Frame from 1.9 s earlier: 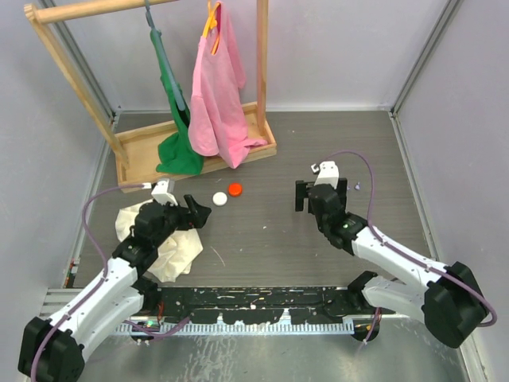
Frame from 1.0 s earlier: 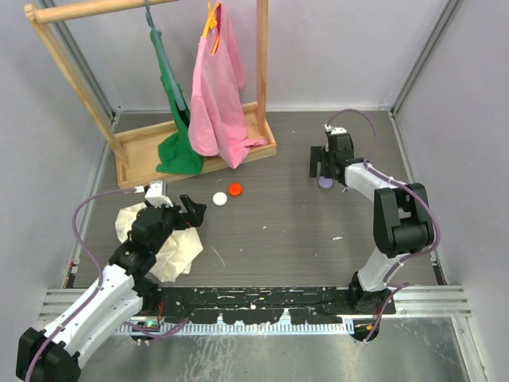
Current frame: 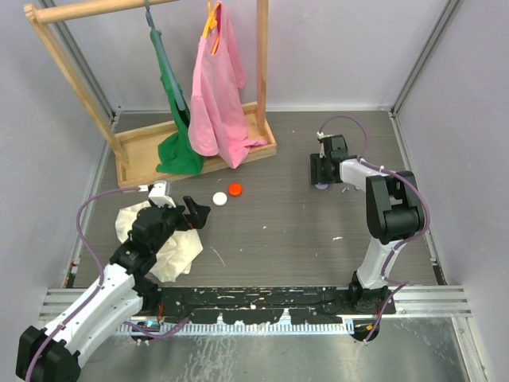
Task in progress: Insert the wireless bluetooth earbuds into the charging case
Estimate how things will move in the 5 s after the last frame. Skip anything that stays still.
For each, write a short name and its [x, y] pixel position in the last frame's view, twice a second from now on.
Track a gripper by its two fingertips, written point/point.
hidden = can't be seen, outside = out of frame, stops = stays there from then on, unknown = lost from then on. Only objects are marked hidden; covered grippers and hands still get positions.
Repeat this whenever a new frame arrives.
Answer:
purple charging case: [322, 183] [312, 195] hidden hidden hidden hidden hidden hidden [227, 208] [229, 202] [231, 196]
robot's left gripper: [184, 207]/[208, 207] [191, 207]/[214, 209] [201, 209]/[221, 213] [218, 217]/[232, 222] [233, 219]/[241, 223] [241, 220]/[245, 222] [245, 222]/[247, 223] [240, 217]/[241, 219] [226, 210]/[229, 213] [227, 203]/[229, 205] [230, 199]/[232, 202]
robot's right gripper: [314, 182]/[327, 181] [303, 194]/[317, 192] [275, 205]/[287, 197] [257, 220]/[265, 205] [250, 227]/[251, 210] [243, 229]/[242, 212] [243, 229]/[242, 211] [248, 233]/[248, 206] [242, 234]/[250, 208] [241, 221]/[252, 204] [241, 209]/[249, 196]

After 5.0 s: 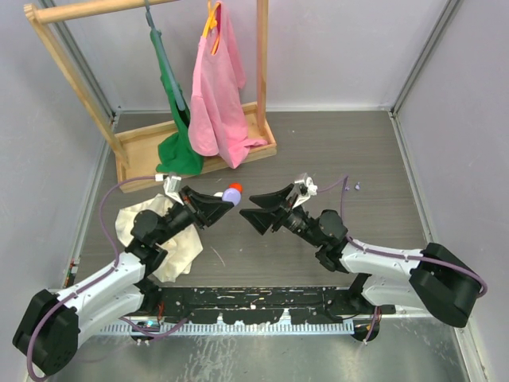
purple charging case: [231, 197] [231, 195] [231, 193] [234, 196] [238, 200] [241, 208] [243, 214] [242, 215] [241, 216] [241, 220] [241, 224]
robot's left gripper: [230, 199]/[232, 202] [231, 198]/[232, 200] [231, 198]/[232, 200] [232, 199]/[234, 201] [233, 202]/[237, 209] [237, 211]/[241, 221] [241, 215]/[243, 222] [243, 217]/[244, 223] [244, 218]/[244, 223] [244, 222]/[245, 228] [243, 225]/[244, 232]
robot's right gripper: [241, 209]/[250, 197] [240, 202]/[245, 194] [234, 198]/[237, 193] [236, 198]/[237, 195] [244, 202]/[246, 198] [245, 209]/[248, 204] [247, 216]/[249, 210] [246, 217]/[247, 211] [244, 218]/[246, 212] [242, 224]/[244, 211] [242, 230]/[245, 211]

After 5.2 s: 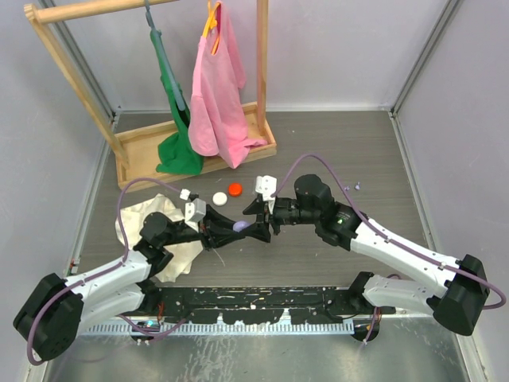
purple charging case: [241, 227] [245, 233] [249, 237] [247, 233] [247, 236] [247, 238] stops
purple earbud: [345, 189] [345, 189] [345, 189] [345, 189] hidden hidden [344, 189] [344, 190] [338, 192] [312, 212] [290, 232]
robot's left gripper: [244, 227]/[245, 233] [247, 231]/[247, 237] [249, 239]/[249, 246] [246, 233]/[248, 240] [247, 238]/[248, 245] stops
robot's right gripper: [241, 231]/[243, 212] [244, 230]/[247, 210] [248, 221]/[253, 201] [256, 204]/[269, 188] [287, 187]/[306, 180] [326, 185]/[346, 187] [340, 184]/[355, 188] [341, 186]/[350, 189] [337, 188]/[342, 190] [305, 203]/[310, 203] [288, 228]/[293, 227]

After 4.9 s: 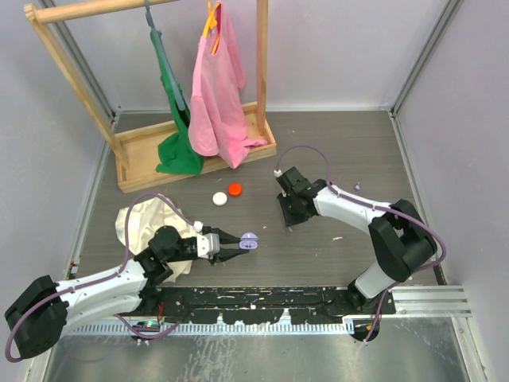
purple charging case: [248, 241] [248, 241] [248, 241] [248, 242] [248, 242] [248, 242] [248, 240] [245, 234] [241, 228] [238, 221] [239, 222]
purple earbud: [289, 229] [291, 239] [292, 243] [292, 243] [292, 243] [291, 245] [290, 243] [286, 237] hidden [259, 212] hidden
robot's left gripper: [248, 242]/[249, 249] [248, 242]/[249, 249] [248, 242]/[249, 249] [248, 243]/[249, 250] [248, 243]/[249, 250] [248, 243]/[249, 250] [248, 243]/[248, 250] [245, 235]/[247, 243] [239, 227]/[242, 234] [237, 223]/[240, 229] [238, 223]/[241, 230]
robot's right gripper: [288, 224]/[293, 223] [289, 241]/[295, 239] [287, 238]/[296, 235] [288, 241]/[296, 237] [288, 242]/[293, 239] [287, 244]/[294, 241] [289, 244]/[293, 242] [279, 226]/[283, 224] [271, 214]/[275, 212] [258, 215]/[261, 212] [243, 219]/[246, 216]

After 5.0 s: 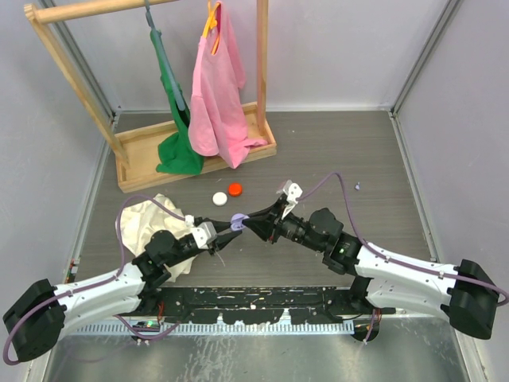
robot's right gripper: [243, 219]/[246, 216] [240, 222]/[243, 218] [239, 224]/[242, 220] [240, 225]/[242, 222] [240, 228]/[244, 222] [247, 222]/[259, 210] [270, 198]/[289, 191] [313, 184]/[333, 186] [347, 177]/[363, 182] [356, 180]/[365, 183] [354, 184]/[359, 186]

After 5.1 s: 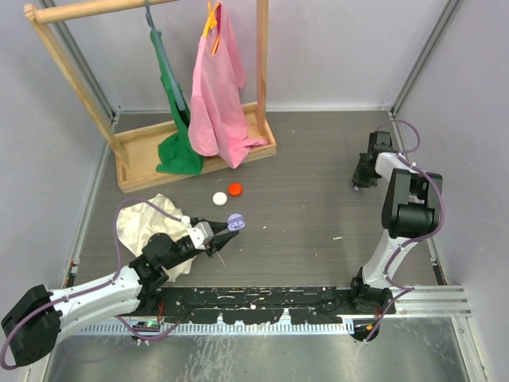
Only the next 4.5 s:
purple earbud: [356, 187] [334, 197] [294, 215] [275, 236] hidden hidden hidden [281, 237] stops
robot's right gripper: [355, 185]/[357, 186] [336, 193]/[338, 194] [294, 210]/[295, 210] [271, 232]/[273, 231] [268, 239]/[273, 235] [272, 241]/[280, 234] [278, 241]/[288, 233] [276, 237]/[288, 228] [276, 229]/[291, 220] [277, 232]/[292, 224]

